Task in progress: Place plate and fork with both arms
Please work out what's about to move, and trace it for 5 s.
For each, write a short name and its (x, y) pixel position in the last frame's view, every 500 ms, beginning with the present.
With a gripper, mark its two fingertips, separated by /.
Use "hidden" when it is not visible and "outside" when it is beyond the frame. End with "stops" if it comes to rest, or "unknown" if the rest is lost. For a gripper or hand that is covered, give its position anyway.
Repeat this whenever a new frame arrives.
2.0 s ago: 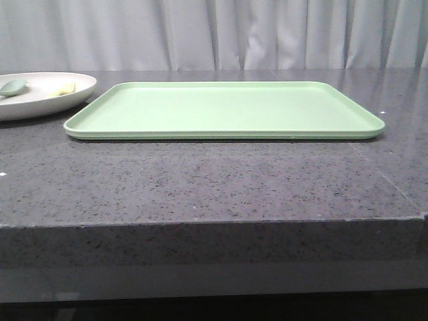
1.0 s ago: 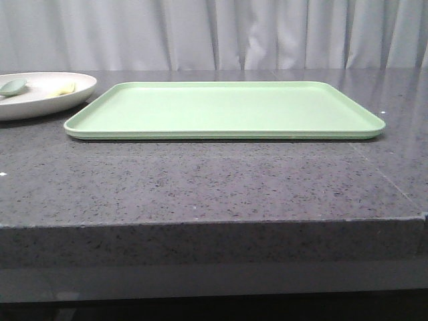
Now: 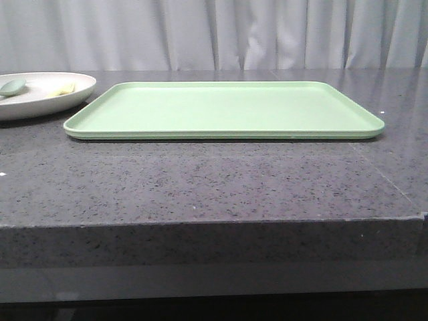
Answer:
white plate: (16, 96) (16, 96) (16, 96) (16, 96) (16, 96) (16, 96) (16, 96) (16, 96) (49, 82) (82, 69) (120, 59)
yellow fork: (60, 92) (60, 92) (60, 92) (60, 92) (60, 92) (60, 92) (60, 92) (60, 92) (95, 81) (129, 70) (166, 62)
pale green spoon: (3, 90) (3, 90) (3, 90) (3, 90) (3, 90) (3, 90) (3, 90) (3, 90) (34, 76) (65, 62) (100, 52)
robot's left gripper: outside outside outside outside outside outside outside outside outside outside (50, 50)/(52, 49)

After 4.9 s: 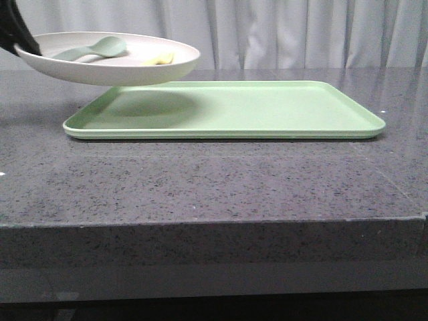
white plate: (108, 58) (164, 63) (186, 86) (185, 97) stops
yellow fork: (156, 61) (203, 65) (219, 85) (218, 96) stops
pale green spoon: (90, 51) (139, 58) (160, 80) (158, 92) stops
robot's left gripper: (25, 51)/(28, 50) (102, 44)/(104, 43) (112, 88)/(114, 87) (105, 103)/(121, 94) (69, 48)/(98, 38) outside outside outside stops
robot's right gripper: outside outside outside outside outside outside outside (224, 29)/(269, 27) (203, 60)/(242, 61) (209, 78)/(246, 79) (210, 91)/(235, 92)

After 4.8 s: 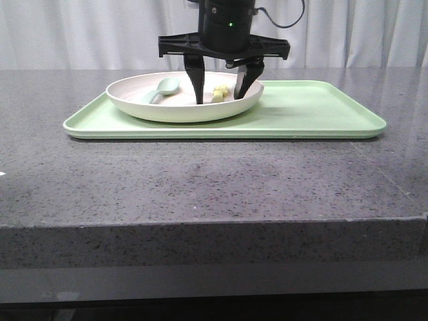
yellow fork: (218, 96) (219, 96) (219, 96) (225, 78) (235, 49) (264, 55) (304, 83) (315, 109) stops
robot's right gripper: (208, 91)/(238, 92) (214, 92)/(231, 92) (216, 94)/(231, 94) (217, 92)/(231, 92) (223, 46)/(238, 47) (248, 15)/(264, 14) (325, 52)/(341, 51) (315, 103)/(330, 104) (308, 104)/(336, 107) (377, 16)/(410, 14) outside

